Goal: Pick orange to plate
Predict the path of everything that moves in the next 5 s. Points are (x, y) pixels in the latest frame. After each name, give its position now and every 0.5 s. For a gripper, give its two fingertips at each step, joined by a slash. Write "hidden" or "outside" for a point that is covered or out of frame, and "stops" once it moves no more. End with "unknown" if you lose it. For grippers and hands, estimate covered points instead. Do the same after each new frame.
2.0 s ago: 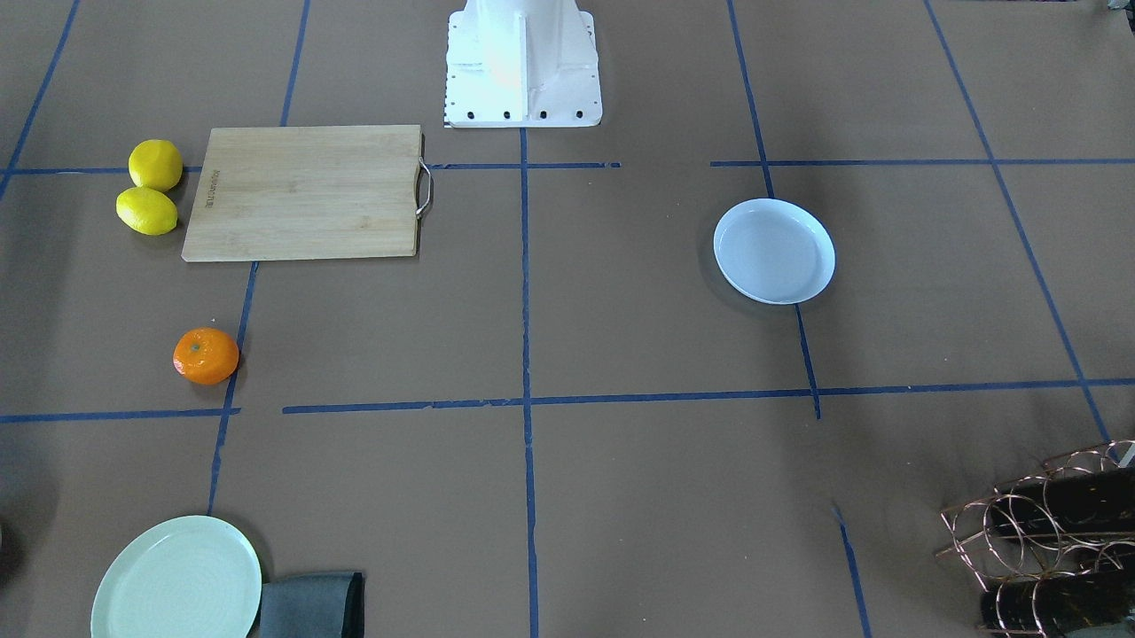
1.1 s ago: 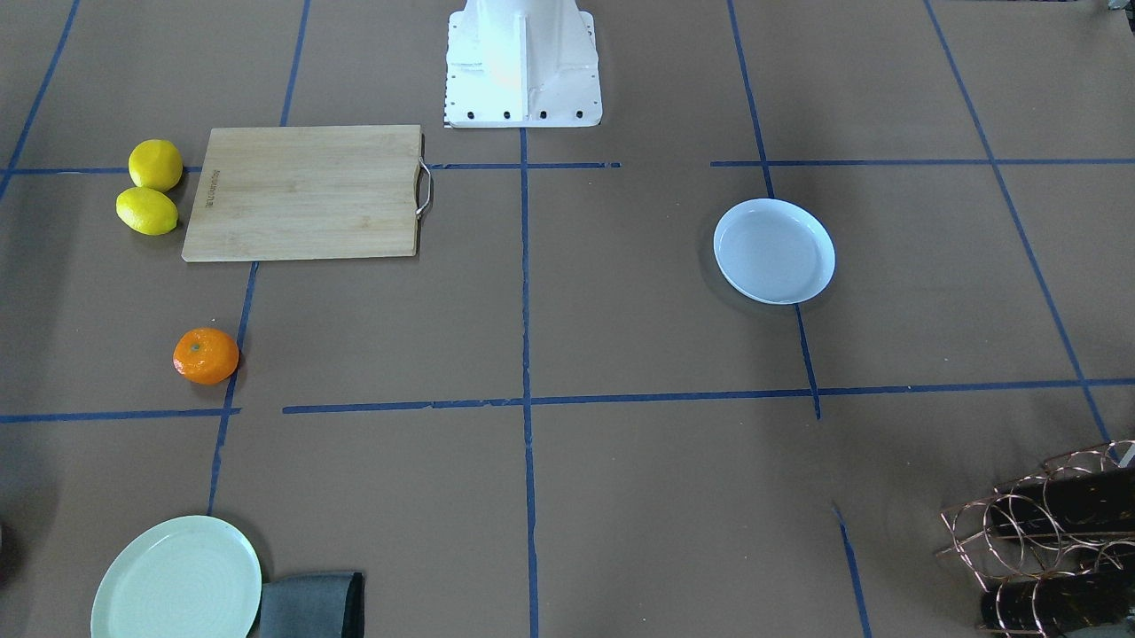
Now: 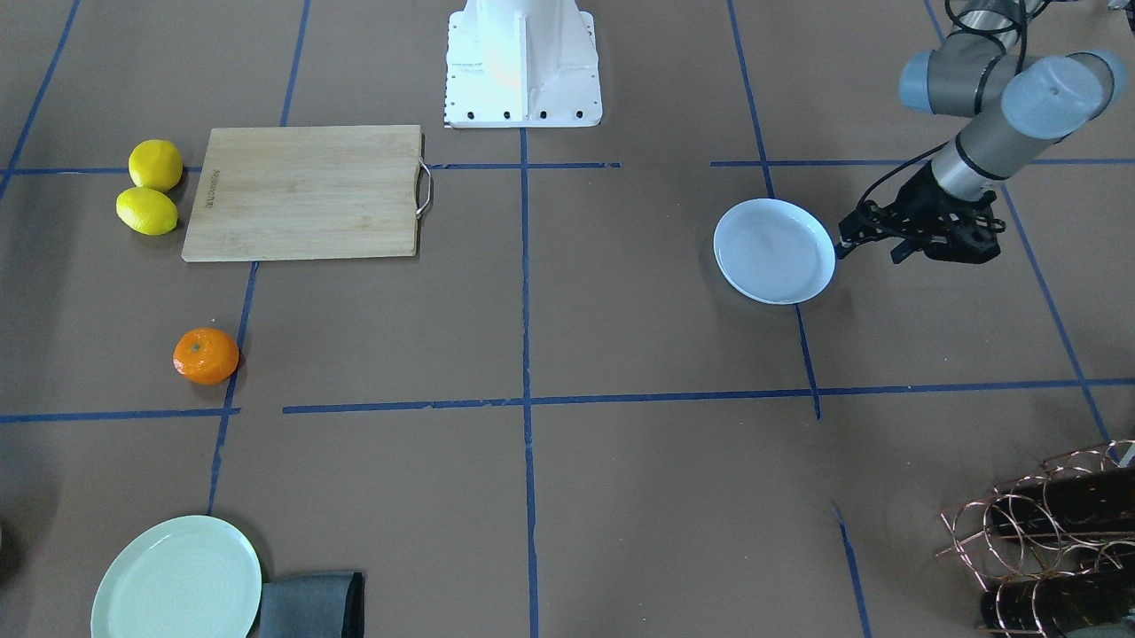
pale blue plate: (773, 250) (758, 247) (743, 245) (714, 249) (609, 290) (523, 323) stops
robot's left gripper: (892, 261)/(840, 256) (853, 261)/(809, 258) (829, 263)/(815, 262) (761, 245)/(759, 244) (618, 297)/(617, 297) (582, 317)/(581, 317) (581, 311)/(573, 310) (608, 293)/(554, 286) (613, 290)/(558, 282) stops
robot's right gripper: outside outside outside outside outside outside outside (71, 312)/(1, 327) (204, 341)/(136, 348) (240, 343)/(173, 349) (242, 345)/(175, 352)

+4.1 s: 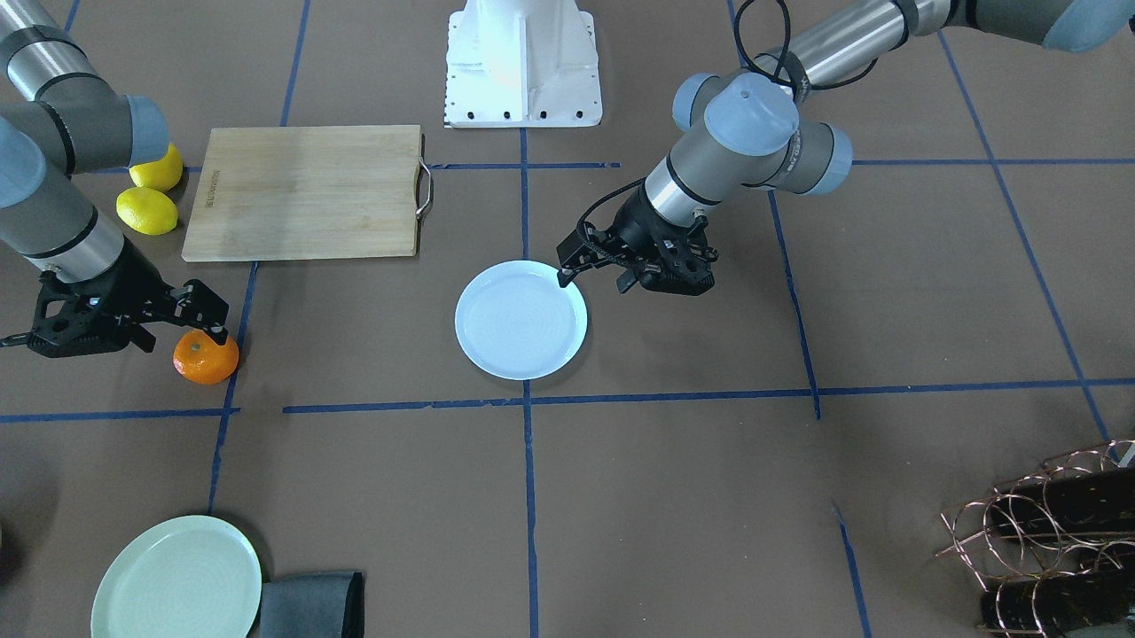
orange: (206, 356) (206, 356) (206, 356) (206, 356) (208, 356) (284, 341) (385, 321) (485, 301) (512, 308) stops
robot's left gripper: (615, 290)/(560, 283) (620, 291)/(566, 285) (621, 291)/(567, 285) (621, 291)/(566, 284) (620, 290)/(566, 284) (622, 281)/(566, 270) (722, 258)/(667, 240) (840, 265)/(783, 247) (857, 268)/(798, 250) stops
robot's right gripper: (220, 342)/(152, 349) (242, 343)/(174, 349) (241, 347)/(174, 353) (241, 350)/(174, 356) (247, 354)/(181, 360) (256, 357)/(202, 363) (367, 340)/(316, 343) (515, 306)/(467, 306) (544, 315)/(497, 312) stops

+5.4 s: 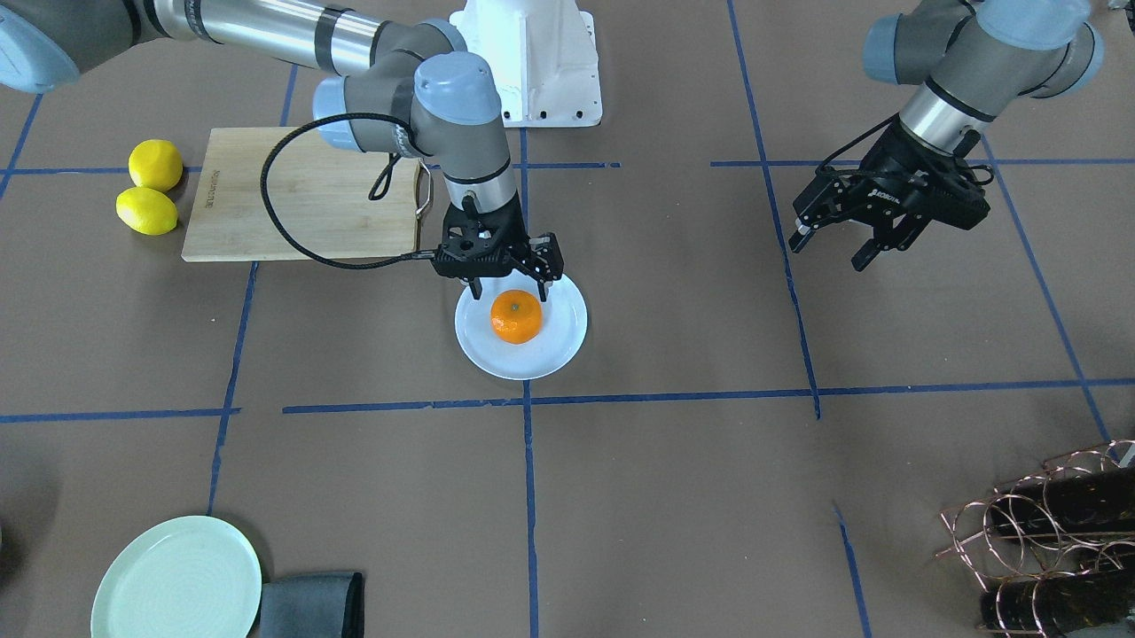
robot's left gripper: (852, 268)/(794, 250) (880, 271)/(820, 250) (1027, 292)/(961, 263) outside outside outside outside outside outside stops
robot's right gripper: (544, 301)/(483, 300) (426, 253)/(357, 255) (165, 282)/(81, 294) outside outside outside outside outside outside stops

